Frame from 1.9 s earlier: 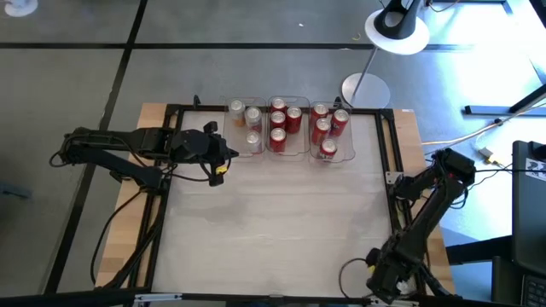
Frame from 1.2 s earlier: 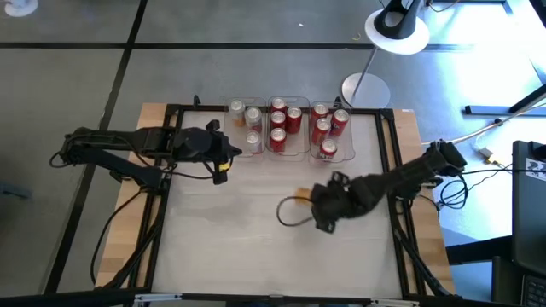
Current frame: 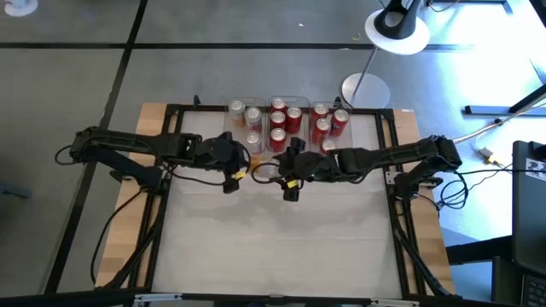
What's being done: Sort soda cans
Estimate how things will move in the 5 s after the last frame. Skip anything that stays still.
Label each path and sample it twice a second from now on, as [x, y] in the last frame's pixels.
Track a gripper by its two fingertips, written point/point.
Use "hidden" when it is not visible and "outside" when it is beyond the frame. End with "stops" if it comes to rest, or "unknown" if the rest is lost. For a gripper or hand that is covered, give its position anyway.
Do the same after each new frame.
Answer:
silver and gold soda can: [263, 168] [259, 169] [250, 149] [234, 133] [233, 135] stops
robot's left gripper: [249, 164]/[249, 164] [250, 164]/[250, 164] [236, 150]/[236, 150] [220, 136]/[220, 137] [221, 140]/[221, 140] [221, 140]/[221, 140] [221, 140]/[221, 140] [223, 139]/[223, 139] [228, 146]/[228, 146] [233, 150]/[233, 150] [230, 154]/[230, 154]
robot's right gripper: [271, 176]/[274, 159] [260, 172]/[263, 156] [254, 157]/[259, 142] [237, 137]/[243, 123] [232, 139]/[237, 126] [232, 146]/[237, 134] [230, 149]/[237, 131] [232, 139]/[239, 120] [276, 143]/[279, 129] [307, 156]/[309, 148] [328, 166]/[328, 162]

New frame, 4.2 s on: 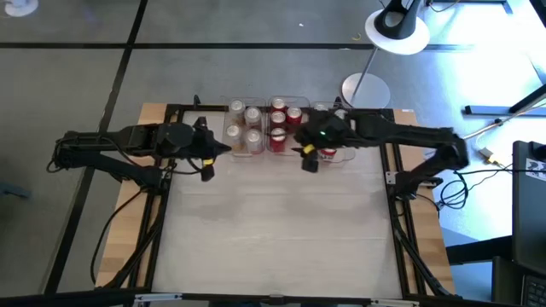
robot's left gripper: [231, 148]/[231, 148] [234, 153]/[234, 153] [228, 156]/[228, 156] [224, 162]/[224, 163] [218, 165]/[218, 165] stops
robot's right gripper: [292, 148]/[294, 137] [317, 163]/[317, 156] [331, 168]/[331, 165] [339, 170]/[339, 169] [342, 171]/[342, 171] stops

